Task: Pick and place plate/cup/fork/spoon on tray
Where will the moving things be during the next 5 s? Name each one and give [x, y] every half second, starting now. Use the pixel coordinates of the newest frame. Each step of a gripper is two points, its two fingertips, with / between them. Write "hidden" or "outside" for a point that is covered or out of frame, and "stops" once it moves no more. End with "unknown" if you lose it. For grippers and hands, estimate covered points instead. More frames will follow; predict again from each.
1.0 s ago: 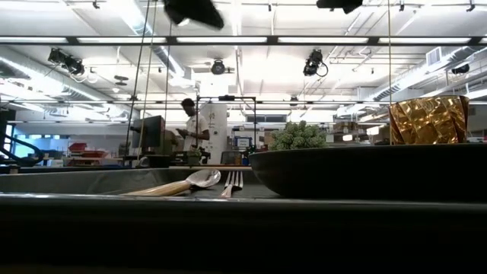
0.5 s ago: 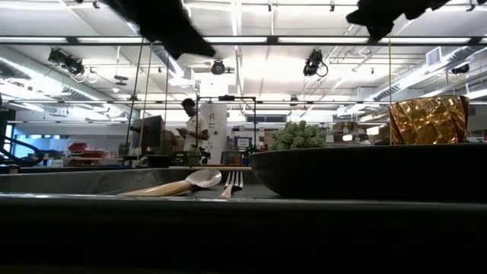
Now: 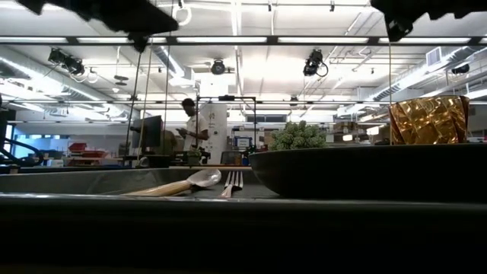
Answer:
robot's left gripper: [182, 24]/[182, 24] [152, 20]/[152, 20] [135, 40]/[135, 40] [132, 53]/[132, 53] stops
robot's right gripper: outside/[372, 5] [396, 6]/[383, 19] [402, 16]/[389, 28] [403, 29]/[390, 40] stops

